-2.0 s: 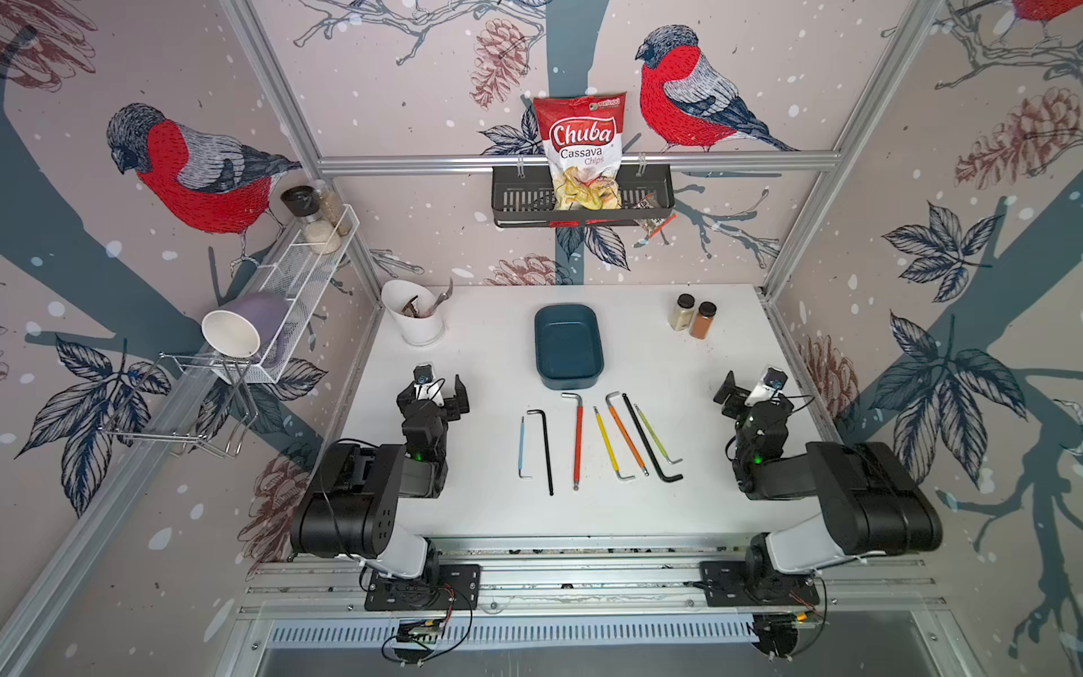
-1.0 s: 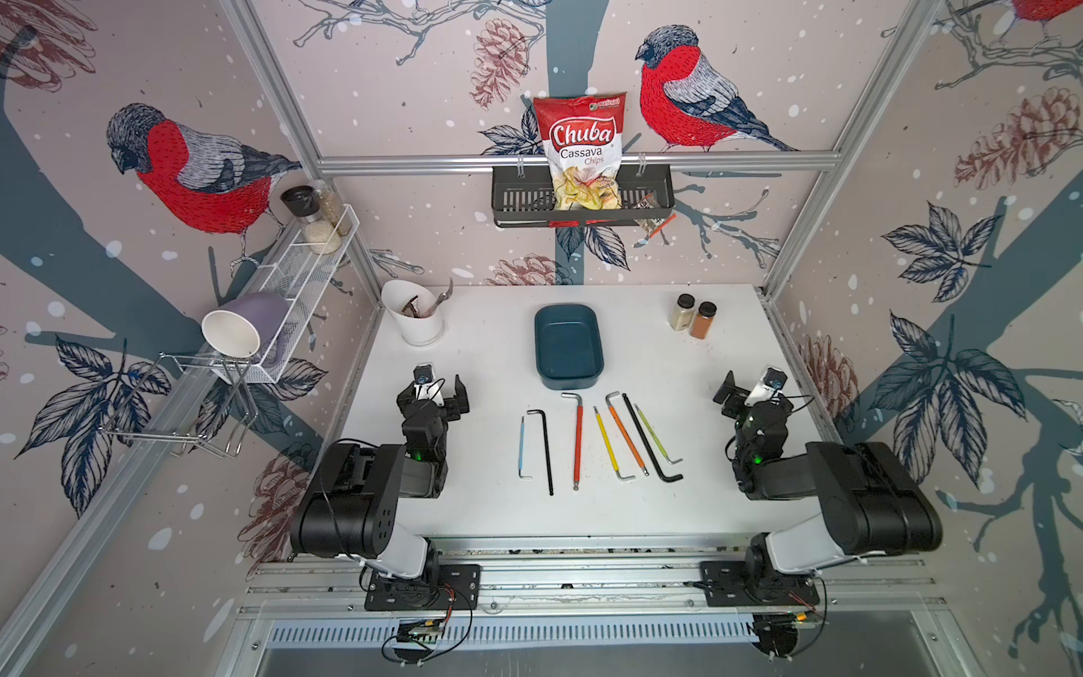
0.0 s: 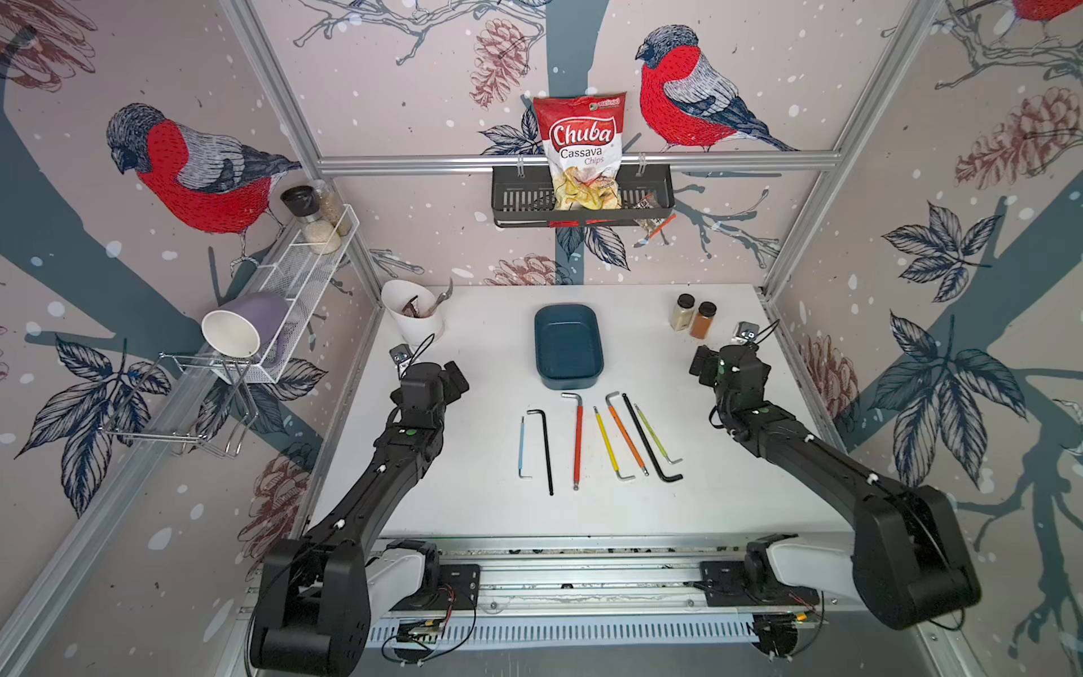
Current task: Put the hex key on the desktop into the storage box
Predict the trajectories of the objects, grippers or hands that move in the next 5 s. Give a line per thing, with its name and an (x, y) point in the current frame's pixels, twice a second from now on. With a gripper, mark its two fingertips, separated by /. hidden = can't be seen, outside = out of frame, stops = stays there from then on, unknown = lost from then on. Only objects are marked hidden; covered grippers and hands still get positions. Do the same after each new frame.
lime green hex key: (657, 435) (657, 435) (657, 435) (657, 435) (657, 435) (661, 435) (658, 432) (665, 425) (662, 391) (614, 340) (575, 327)
robot's left gripper: (414, 384)/(451, 364) (438, 394)/(472, 373) (472, 405)/(506, 389) (475, 407)/(510, 392) (475, 407)/(510, 393) (476, 408)/(511, 394) (474, 407)/(510, 393) (474, 406)/(510, 392) (484, 382)/(519, 369) (493, 367)/(526, 356) (491, 362)/(524, 352)
robot's right gripper: (704, 349)/(748, 360) (680, 373)/(717, 381) (649, 414)/(678, 416) (646, 428)/(673, 426) (650, 427)/(674, 426) (655, 429)/(669, 430) (657, 429)/(660, 429) (662, 417)/(665, 418) (660, 383)/(662, 384) (613, 332)/(615, 332) (569, 312)/(571, 313)

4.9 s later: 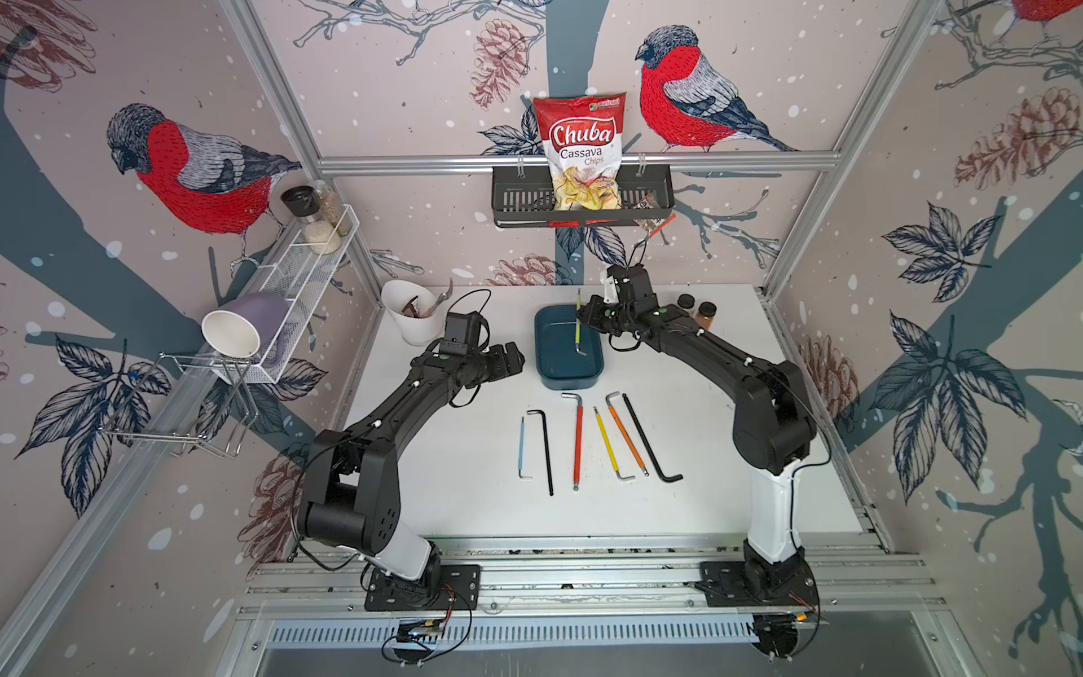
lime green hex key: (579, 323) (558, 340) (554, 352) stops
large black hex key: (646, 442) (646, 442) (646, 442) (646, 442) (646, 442) (646, 442) (646, 442) (646, 450) (648, 441) (648, 426) (645, 408)
robot's left gripper: (489, 370)/(523, 359) (486, 366)/(521, 356) (488, 369)/(522, 359) (494, 371)/(527, 362) (495, 377)/(529, 369) (493, 380)/(527, 372) (492, 378)/(526, 370) (491, 379)/(525, 372) (489, 379)/(524, 371) (490, 379)/(525, 372) (499, 338)/(533, 332)
robot's right gripper: (576, 314)/(578, 315) (556, 327)/(558, 328) (549, 322)/(565, 328) (583, 348)/(602, 350) (622, 405)/(644, 404) (630, 428)/(652, 427) (634, 431)/(651, 431) (640, 429)/(642, 429) (642, 422)/(646, 422) (643, 406)/(647, 407) (640, 386)/(643, 388)

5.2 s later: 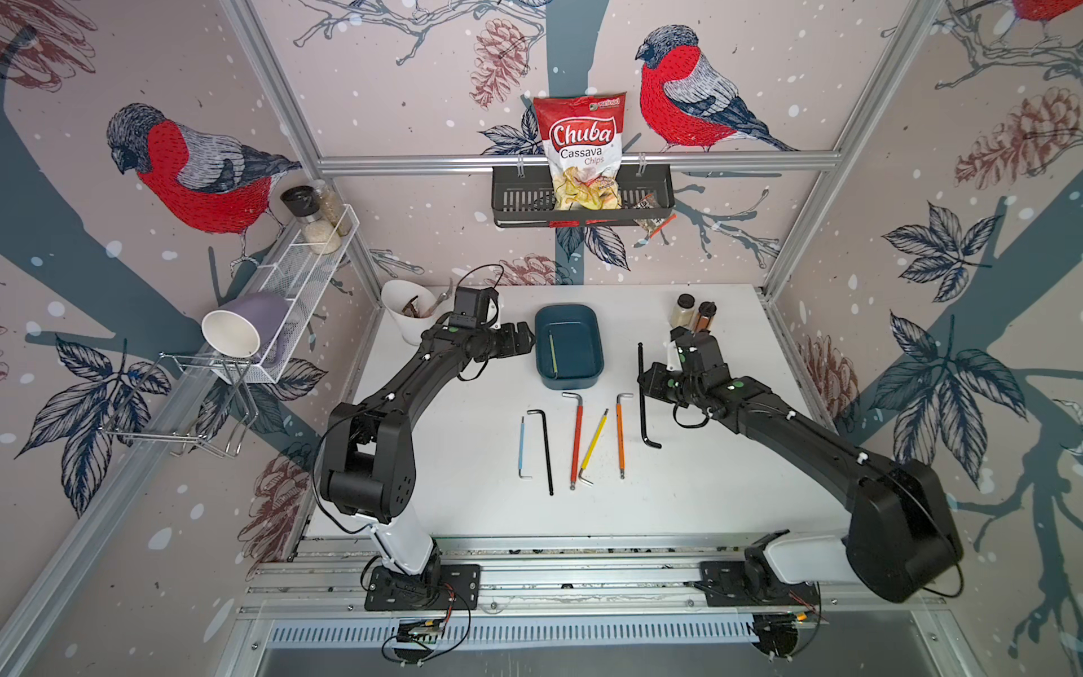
large black hex key: (643, 401) (624, 371) (598, 343) (575, 330) (569, 338) (567, 347) stops
robot's left gripper: (501, 346)/(534, 339) (502, 354)/(535, 346) (500, 352)/(533, 345) (499, 353)/(532, 346) (500, 353)/(533, 346) (501, 354)/(533, 347) (499, 354)/(532, 347) (501, 362)/(535, 357) stops
robot's right gripper: (639, 379)/(642, 380) (621, 354)/(624, 355) (593, 320)/(595, 321) (569, 312)/(572, 313) (566, 324)/(569, 326) (560, 326)/(573, 330) (584, 317)/(602, 321) (620, 382)/(640, 386) (608, 413)/(628, 415) (609, 425)/(629, 425) (614, 423)/(623, 424)

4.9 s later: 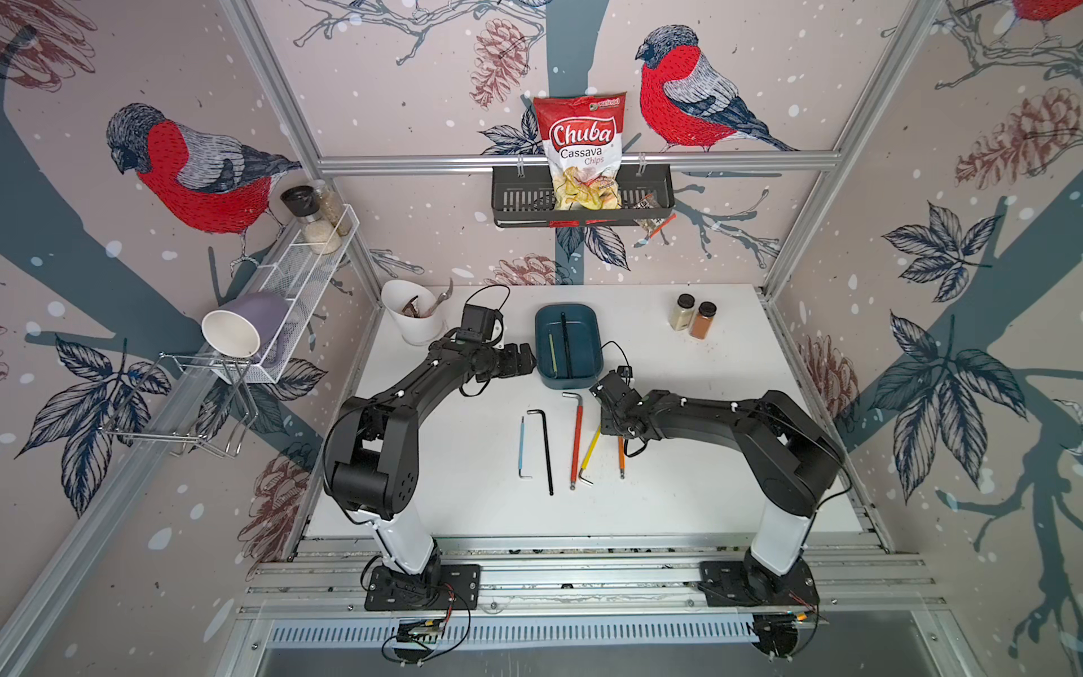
orange hex key: (621, 433) (619, 443) (630, 432) (625, 396) (615, 352) (599, 331) (589, 332) (580, 343) (575, 349) stops
robot's left gripper: (502, 369)/(535, 363) (502, 367)/(535, 362) (501, 367)/(535, 361) (503, 369)/(536, 362) (511, 358)/(543, 351) (518, 346)/(550, 339) (514, 343)/(547, 337) stops
robot's right gripper: (613, 424)/(625, 425) (616, 426)/(619, 426) (629, 419)/(632, 420) (627, 379)/(631, 380) (612, 333)/(616, 334) (596, 314)/(599, 315) (584, 314)/(588, 315) (575, 323)/(578, 324) (566, 329)/(577, 333) (574, 321)/(590, 326) (608, 367)/(626, 372)

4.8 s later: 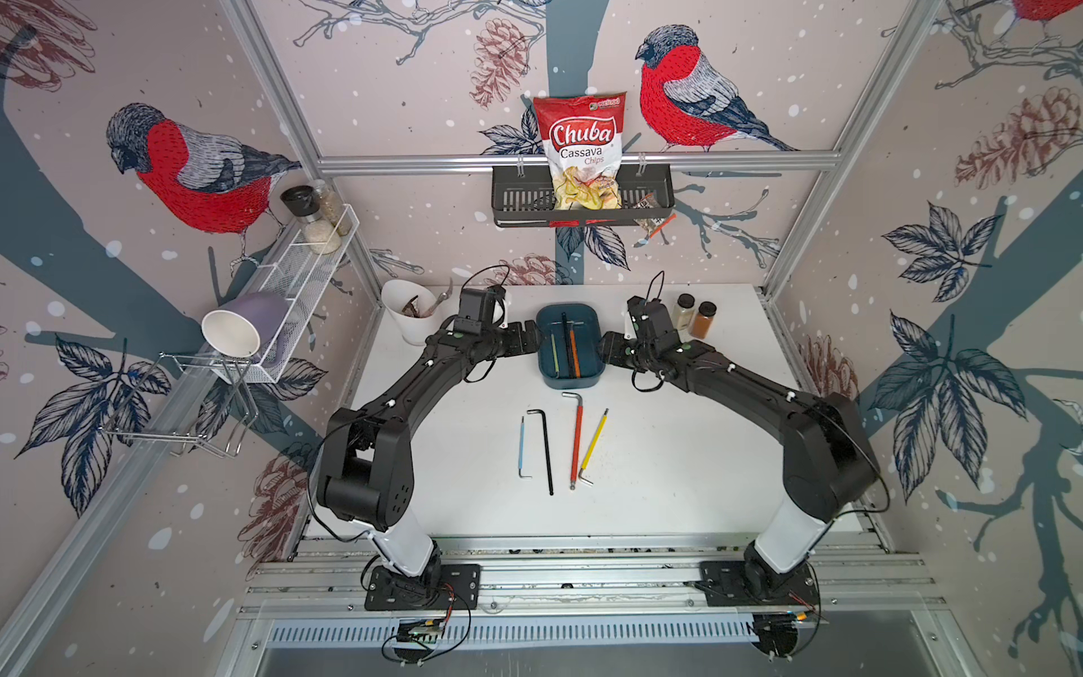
yellow hex key: (592, 445) (592, 445) (592, 445) (592, 445) (592, 445) (593, 445) (595, 445) (597, 445) (602, 436) (605, 397) (589, 354)
robot's right gripper: (595, 347)/(613, 351) (618, 401)/(637, 407) (596, 421)/(616, 425) (586, 429)/(604, 431) (594, 419)/(606, 420) (598, 413)/(615, 414) (588, 433)/(607, 435) (594, 432)/(600, 432) (605, 423)/(608, 423) (609, 374)/(612, 375) (590, 323)/(593, 325)

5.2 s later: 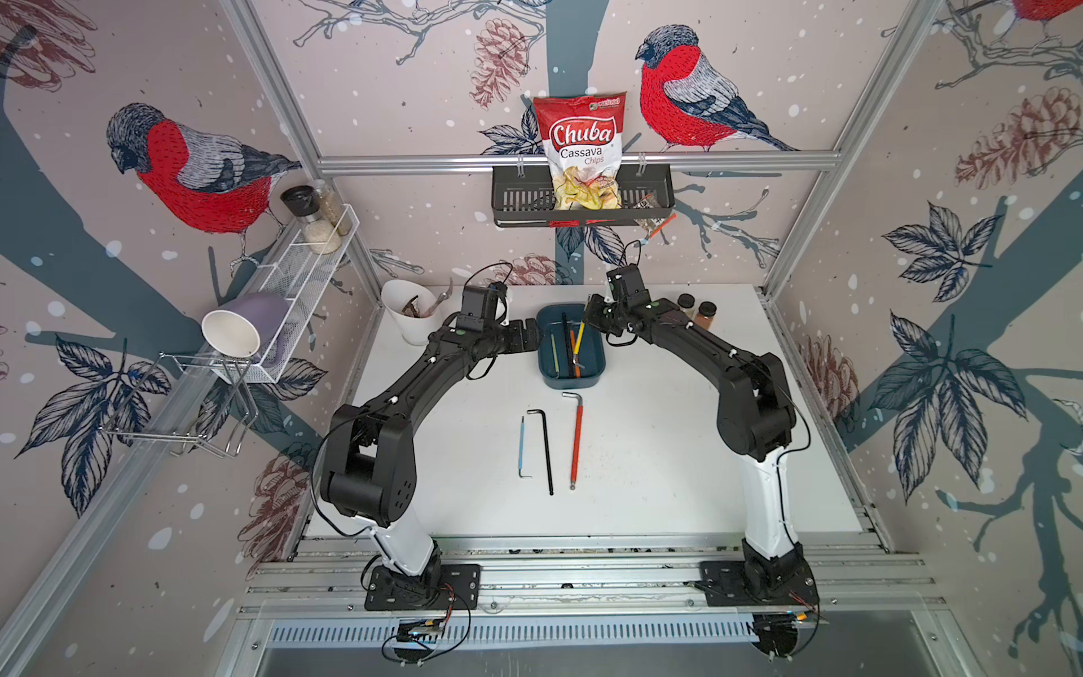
red hex key: (575, 438) (575, 438) (575, 438) (575, 438) (575, 438) (575, 438) (575, 438) (575, 438) (582, 448) (588, 441) (580, 405)
robot's left gripper: (509, 338)/(542, 334) (508, 338)/(542, 333) (500, 337)/(535, 333) (488, 348)/(525, 343) (474, 396)/(511, 386) (474, 412)/(511, 403) (472, 408)/(510, 400) (471, 408)/(510, 400) (471, 407)/(509, 400) (474, 404)/(511, 395) (492, 405)/(525, 392)
robot's right gripper: (582, 315)/(585, 317) (571, 320)/(578, 323) (559, 320)/(575, 325) (567, 365)/(586, 365) (575, 396)/(596, 397) (563, 415)/(585, 416) (569, 431)/(590, 431) (567, 433)/(585, 432) (576, 432)/(580, 432) (584, 424)/(590, 424) (575, 390)/(580, 391)

